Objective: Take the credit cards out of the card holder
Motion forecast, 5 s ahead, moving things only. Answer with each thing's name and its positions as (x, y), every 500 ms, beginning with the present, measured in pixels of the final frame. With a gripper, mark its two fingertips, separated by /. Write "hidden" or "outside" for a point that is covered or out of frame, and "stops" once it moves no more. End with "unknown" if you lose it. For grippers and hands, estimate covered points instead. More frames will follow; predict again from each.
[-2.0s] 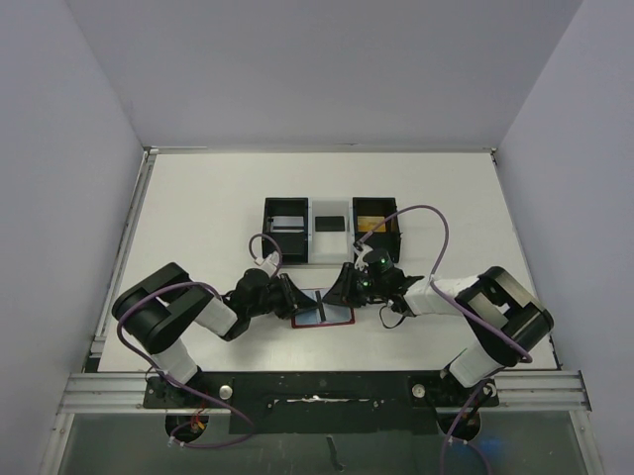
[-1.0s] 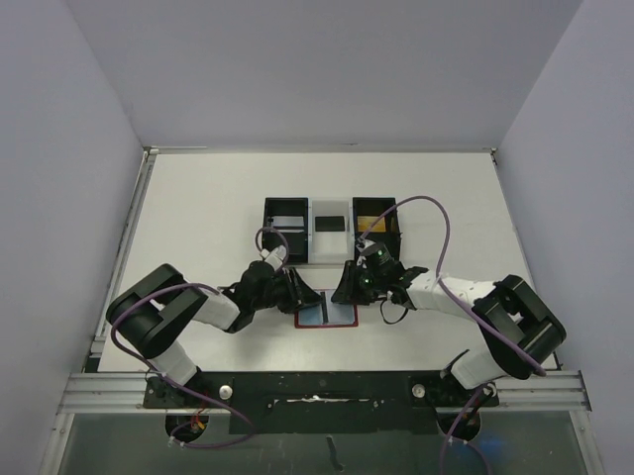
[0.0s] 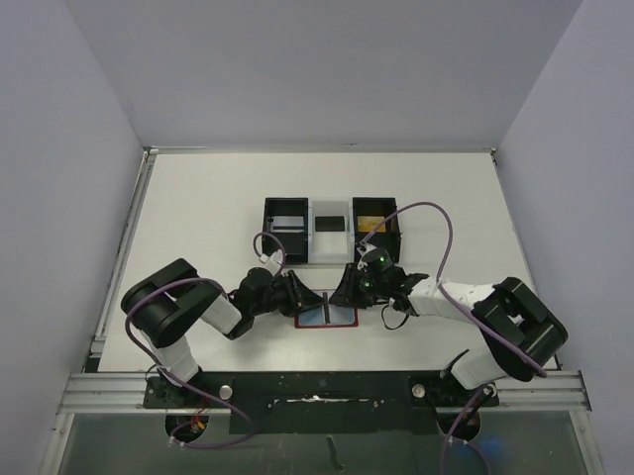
silver card with black stripe: (333, 308) (332, 308) (330, 307) (328, 307) (323, 307) (316, 306) (300, 298) (281, 289) (283, 282) (290, 276) (293, 275)
robot's left gripper: (320, 304)/(324, 302) (319, 304)/(324, 301) (319, 305)/(324, 302) (321, 306)/(323, 304) (318, 307)/(319, 307) (313, 305)/(313, 305) (294, 294)/(294, 294) (278, 288)/(278, 288) (278, 278)/(278, 278) (285, 274)/(285, 274) (288, 274)/(288, 274)
robot's right gripper: (330, 302)/(334, 303) (336, 302)/(341, 303) (332, 302)/(336, 303) (330, 303)/(333, 304) (330, 303)/(333, 304) (330, 301)/(335, 302) (317, 289)/(327, 290) (316, 303)/(324, 303) (318, 269)/(336, 271) (311, 265)/(321, 263) (297, 274)/(299, 272)

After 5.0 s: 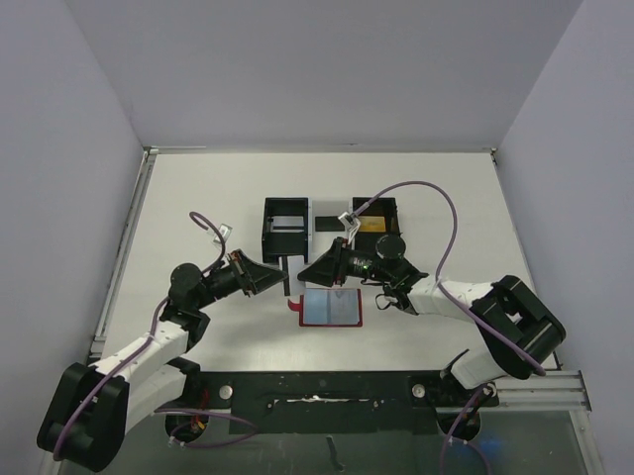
silver card with black stripe: (293, 275) (294, 275) (295, 275) (298, 256) (289, 230) hidden hidden hidden hidden hidden hidden
robot's left gripper: (288, 274)/(288, 274) (289, 274)/(289, 274) (290, 273)/(290, 273) (271, 256)/(282, 255) (211, 235)/(234, 229) (191, 249)/(217, 241) stops
robot's right gripper: (297, 274)/(300, 273) (297, 274)/(297, 274) (296, 275)/(296, 275) (300, 259)/(300, 259) (292, 229)/(292, 229) (280, 220)/(280, 220) (286, 219)/(286, 219) (287, 220)/(287, 217) (286, 225)/(288, 216) (285, 226)/(288, 214) (279, 225)/(279, 224)

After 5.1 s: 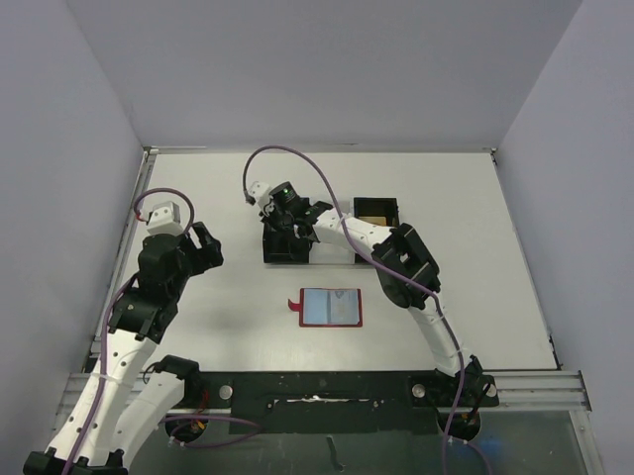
robot's left gripper: (191, 249)/(217, 242) (190, 249)/(217, 241) (190, 249)/(216, 241) (190, 249)/(216, 241) (196, 249)/(222, 243) (254, 256)/(274, 259) (298, 294)/(317, 298) (300, 301)/(311, 302) (303, 305)/(306, 305) stops
robot's right gripper: (278, 225)/(279, 225) (278, 227)/(278, 227) (280, 226)/(282, 225) (277, 230)/(283, 227) (274, 221)/(286, 215) (330, 270)/(345, 269) (349, 298)/(358, 298) (346, 305)/(352, 306) (346, 305)/(347, 305) (342, 301)/(346, 301) (335, 296)/(337, 297)

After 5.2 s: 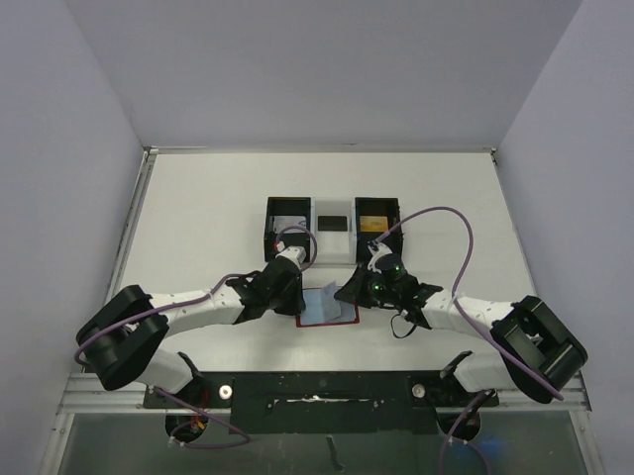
robot's left gripper: (304, 306)/(305, 306) (306, 304)/(306, 304) (300, 302)/(303, 302) (293, 292)/(297, 291) (300, 301)/(307, 301) (300, 311)/(303, 311) stops
robot's right gripper: (335, 296)/(335, 296) (329, 297)/(330, 297) (318, 296)/(322, 297) (308, 295)/(315, 296) (317, 293)/(323, 294) (319, 305)/(323, 306) (319, 305)/(321, 306) (320, 304)/(320, 304) stops

